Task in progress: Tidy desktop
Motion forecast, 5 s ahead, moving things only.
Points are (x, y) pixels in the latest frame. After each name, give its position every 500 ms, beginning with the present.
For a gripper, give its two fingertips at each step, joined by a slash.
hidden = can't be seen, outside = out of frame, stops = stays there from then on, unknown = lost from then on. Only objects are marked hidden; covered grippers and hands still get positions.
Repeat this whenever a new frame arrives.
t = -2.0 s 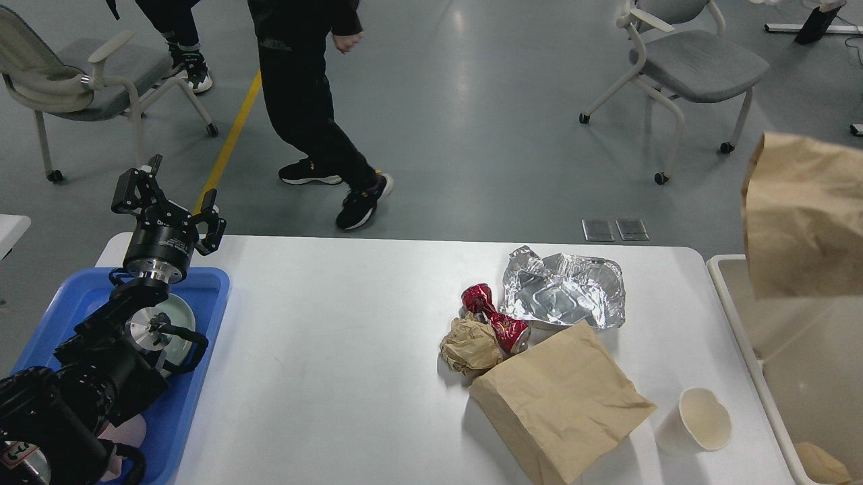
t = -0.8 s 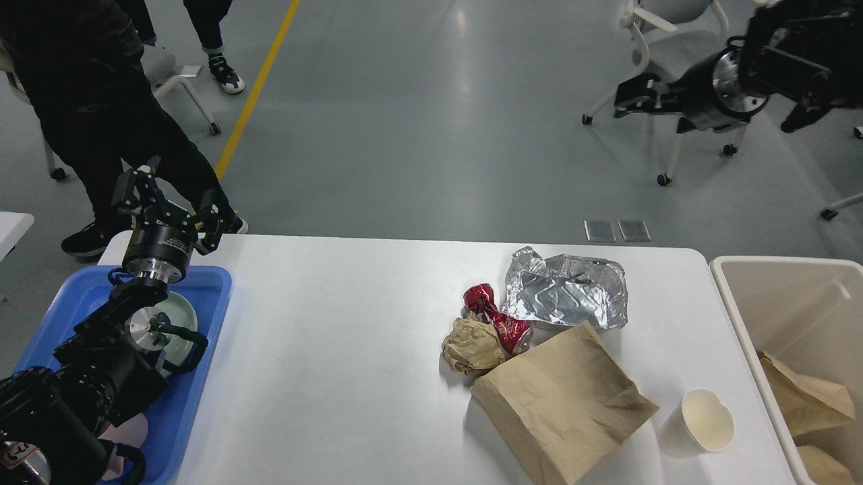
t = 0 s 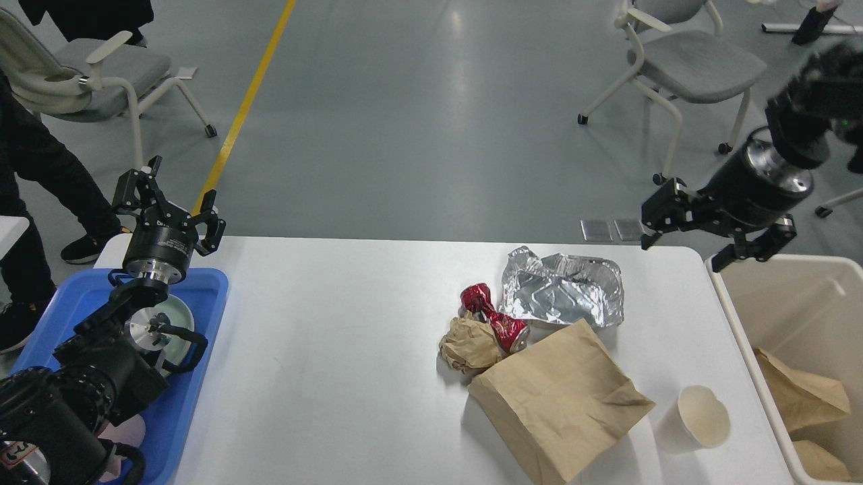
white paper cup: (694, 422) (694, 422) (696, 422) (700, 419) (673, 352) (698, 157) (836, 225) hidden hidden hidden hidden
robot's right gripper: (631, 237)/(695, 256) (699, 383)/(769, 405) (706, 408)/(773, 428) (724, 415)/(724, 415) (696, 354)/(696, 354) (728, 145)/(728, 145) outside (856, 323)/outside (719, 151)/(765, 184) (562, 158)/(624, 166) (608, 275)/(658, 286)

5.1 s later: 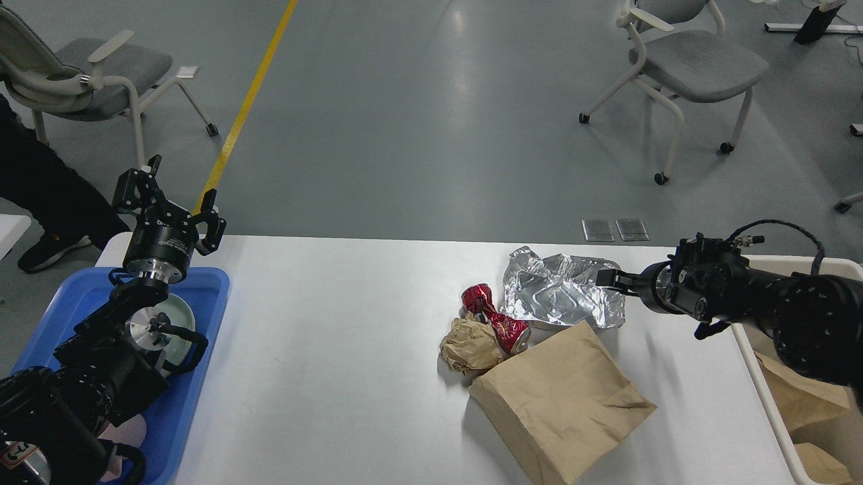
aluminium foil tray: (562, 290) (562, 290) (570, 287) (598, 240) (670, 55) (833, 280) (823, 343) (810, 402) (808, 414) stops
robot's right gripper: (606, 282)/(654, 294) (605, 305)/(621, 310) (620, 314)/(620, 314) (648, 267)/(648, 267) (728, 93)/(728, 93) outside outside (728, 194)/(776, 225) (578, 253)/(644, 257) (605, 374)/(666, 380) (611, 407)/(672, 420)

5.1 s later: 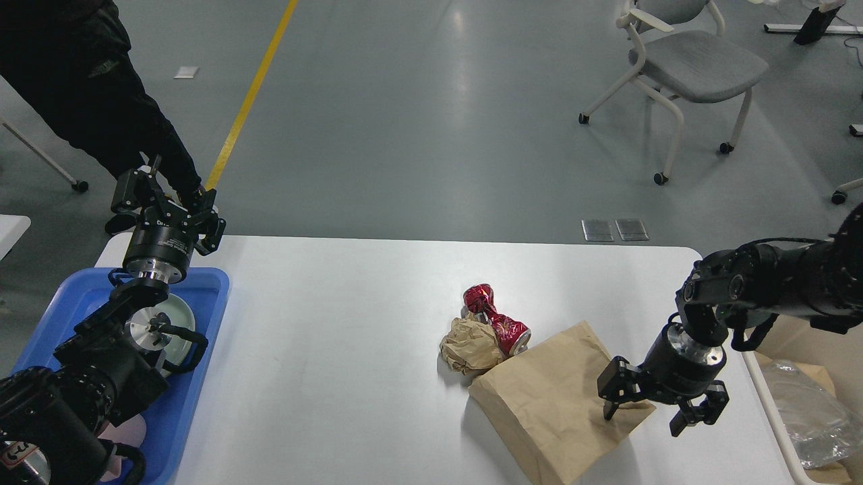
flat brown paper bag: (561, 401) (598, 380) (653, 347) (718, 247) (811, 129) (842, 333) (818, 342) stops
robot's right gripper: (607, 413)/(668, 427) (621, 419)/(645, 427) (694, 387)/(694, 387) (745, 238)/(745, 238) outside outside (704, 188)/(757, 213) (495, 192)/(555, 191) (476, 300)/(527, 291) (481, 304)/(527, 290) (489, 321)/(533, 308)

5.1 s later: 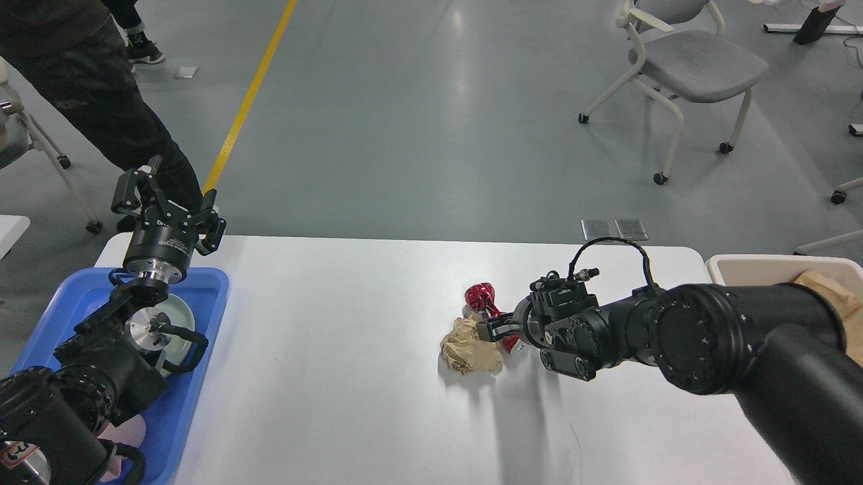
crushed red can: (495, 318) (498, 309) (500, 300) (535, 260) (681, 187) (777, 208) (789, 391) (792, 432) stops
crumpled brown paper ball: (471, 346) (461, 342) (447, 335) stops
robot's right gripper: (491, 321)/(530, 310) (496, 324)/(523, 316) (497, 316)/(518, 310) (528, 268)/(546, 265) (639, 99)/(663, 103) (821, 237)/(850, 249) (834, 361)/outside (648, 229)/(701, 243) (478, 240)/(540, 237) (438, 297)/(491, 306) (431, 306)/(478, 322)

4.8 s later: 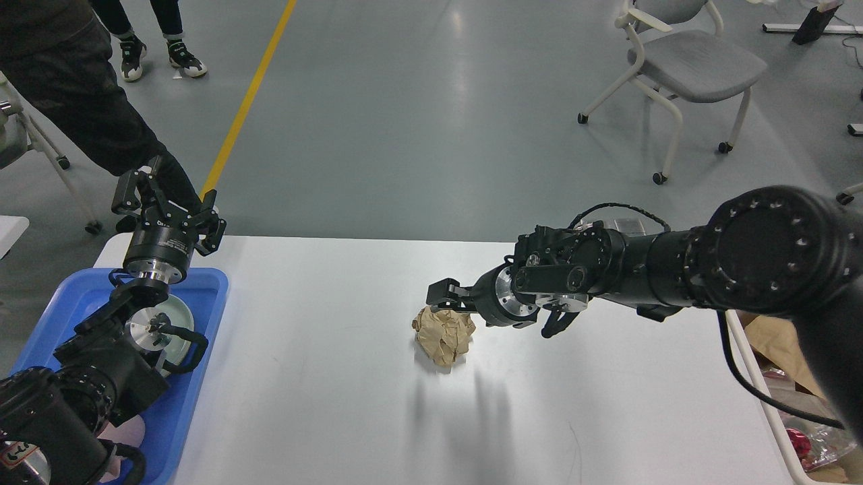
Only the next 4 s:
crumpled brown paper ball: (444, 334) (444, 335) (442, 334) (477, 293) (521, 239) (587, 148) (791, 292) (805, 368) (805, 368)
robot's right gripper: (431, 304)/(480, 319) (431, 309)/(476, 327) (440, 315)/(480, 337) (463, 343)/(463, 343) (483, 324)/(483, 324) (586, 160)/(586, 160) (793, 264)/(795, 267) (829, 329)/(862, 380) (759, 165)/(722, 211)

